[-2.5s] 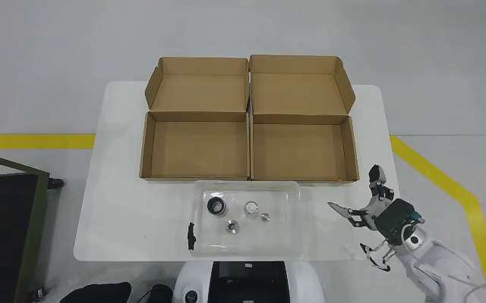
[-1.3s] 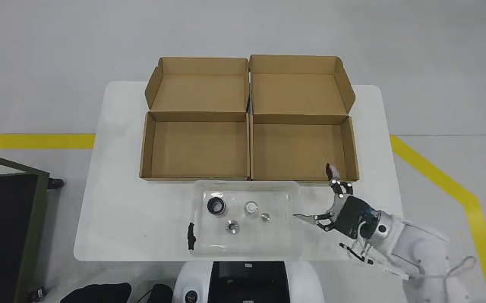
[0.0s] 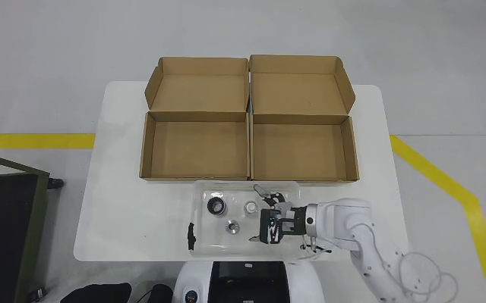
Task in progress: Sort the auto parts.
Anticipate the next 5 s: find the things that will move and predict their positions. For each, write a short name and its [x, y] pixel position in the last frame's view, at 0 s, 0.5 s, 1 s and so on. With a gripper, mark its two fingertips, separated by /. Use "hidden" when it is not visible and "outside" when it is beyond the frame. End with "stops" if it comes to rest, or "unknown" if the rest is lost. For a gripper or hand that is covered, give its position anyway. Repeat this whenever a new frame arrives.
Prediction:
white spray bottle: [251, 208] [251, 208] [251, 208] [250, 208] [250, 210] [248, 207] [258, 189] [282, 163] [285, 152] [269, 152] [265, 152]
robot's right gripper: [251, 242]/[254, 188] [248, 231]/[250, 194] [246, 222]/[248, 197] [246, 216]/[247, 200] [243, 219]/[244, 202] [241, 217]/[244, 196] [250, 208]/[255, 182] [278, 178]/[289, 149] [282, 167]/[294, 138] [260, 166]/[268, 141] [254, 164]/[260, 146]

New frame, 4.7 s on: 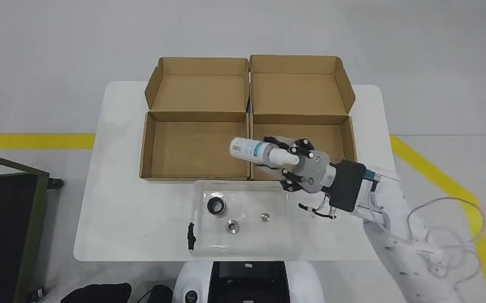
robot's right gripper: [257, 164]/[264, 142] [255, 162]/[261, 145] [264, 155]/[271, 142] [266, 153]/[272, 141] [263, 159]/[274, 139] [261, 167]/[283, 121] [258, 209]/[269, 151] [258, 238]/[258, 181] [263, 244]/[258, 198] [265, 237]/[260, 201] [264, 228]/[261, 206]

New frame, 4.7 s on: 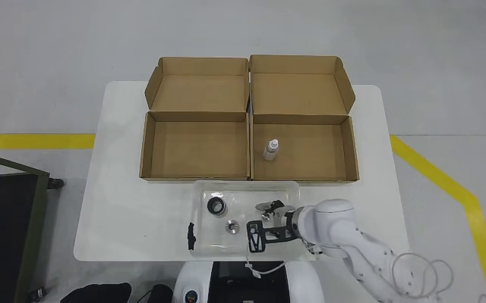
small metal part with yellowish end: [265, 217] [265, 217] [258, 218] [241, 217] [230, 204] [233, 181] [243, 165] [246, 159] [253, 155] [270, 157] [292, 159]
robot's right gripper: [266, 234]/[261, 203] [263, 223]/[261, 211] [255, 221]/[254, 215] [238, 220]/[237, 213] [228, 207]/[228, 199] [226, 187]/[228, 177] [239, 173]/[242, 160] [247, 169]/[251, 155] [245, 159]/[249, 149] [268, 161]/[271, 153] [289, 161]/[291, 154]

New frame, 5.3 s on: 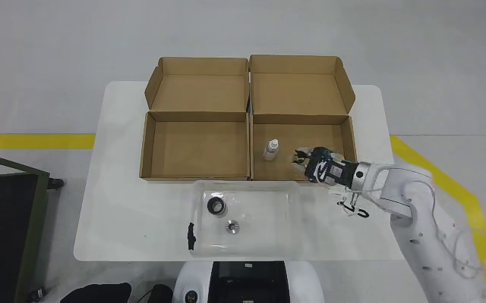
small metal part with yellowish end: [298, 160] [295, 155] hidden hidden hidden hidden hidden [290, 153] stops
robot's right gripper: [292, 161]/[294, 155] [291, 156]/[293, 151] [288, 156]/[290, 151] [284, 161]/[288, 145] [284, 160]/[293, 130] [272, 193]/[282, 149] [250, 230]/[250, 188] [241, 240]/[238, 208] [231, 240]/[226, 215] [227, 233]/[224, 220] [222, 234]/[219, 219]

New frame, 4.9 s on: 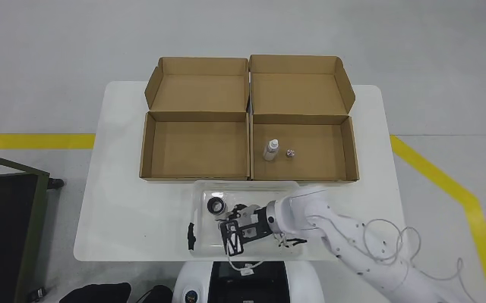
silver metal bushing: [226, 227] [235, 200] [244, 172] [261, 143] [268, 140] [254, 153] [229, 168] [208, 172] [194, 165] hidden [200, 157]
robot's right gripper: [223, 234]/[220, 220] [216, 221]/[214, 204] [225, 187]/[228, 166] [253, 155]/[262, 130] [263, 146]/[274, 120] [245, 166]/[251, 143] [220, 183]/[223, 165] [203, 182]/[204, 165] [189, 172]/[189, 157] [185, 167]/[186, 153] [190, 164]/[191, 151]

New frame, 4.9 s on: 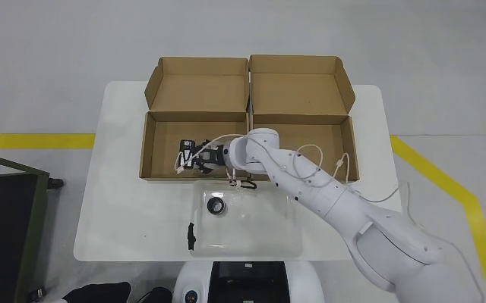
robot's right gripper: [189, 164]/[190, 151] [195, 165]/[197, 148] [189, 173]/[192, 125] [202, 196]/[201, 139] [220, 233]/[214, 177] [220, 246]/[212, 193] [219, 239]/[212, 190] [214, 226]/[211, 195] [210, 221]/[208, 199] [210, 219]/[209, 194] [209, 214]/[210, 185]

